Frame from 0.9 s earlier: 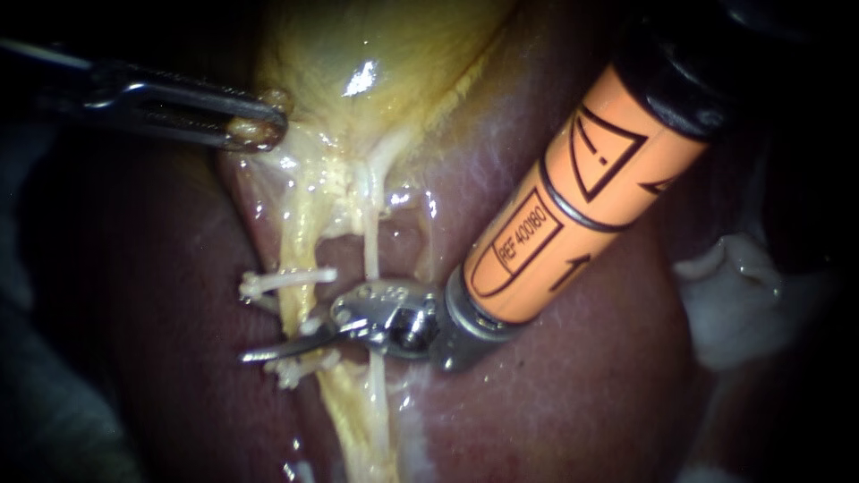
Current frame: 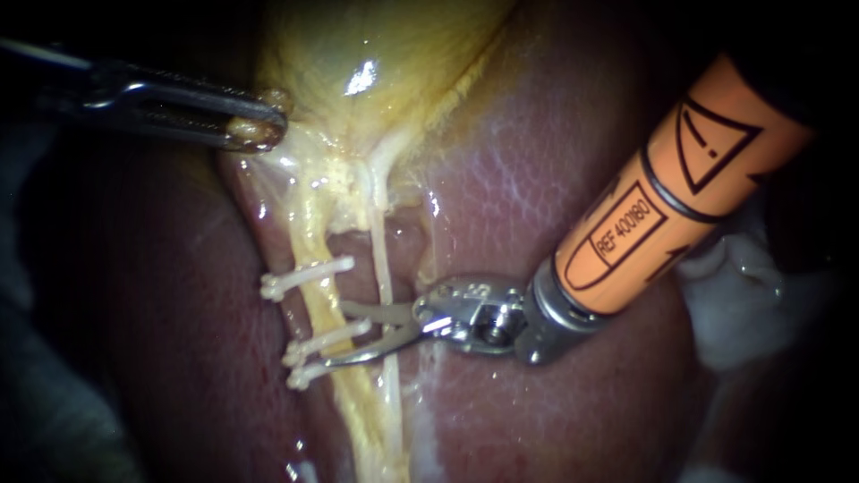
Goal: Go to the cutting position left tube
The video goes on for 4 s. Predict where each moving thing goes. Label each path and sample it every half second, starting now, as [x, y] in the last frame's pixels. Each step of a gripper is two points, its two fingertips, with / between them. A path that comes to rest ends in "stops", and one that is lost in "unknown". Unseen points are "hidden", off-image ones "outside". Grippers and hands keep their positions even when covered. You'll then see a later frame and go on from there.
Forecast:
yellowish tube with white clips: [326, 319] [326, 319] [326, 319] [326, 319] [326, 319] [326, 319] [324, 320] [313, 320] [303, 319]
right gripper: [323, 364]/[334, 305] [347, 362]/[343, 301] [352, 356]/[345, 296] [354, 348]/[345, 289] [355, 341]/[344, 284] [336, 358]/[327, 299] [293, 359]/[278, 305] [260, 356]/[244, 305] [238, 353]/[221, 303]

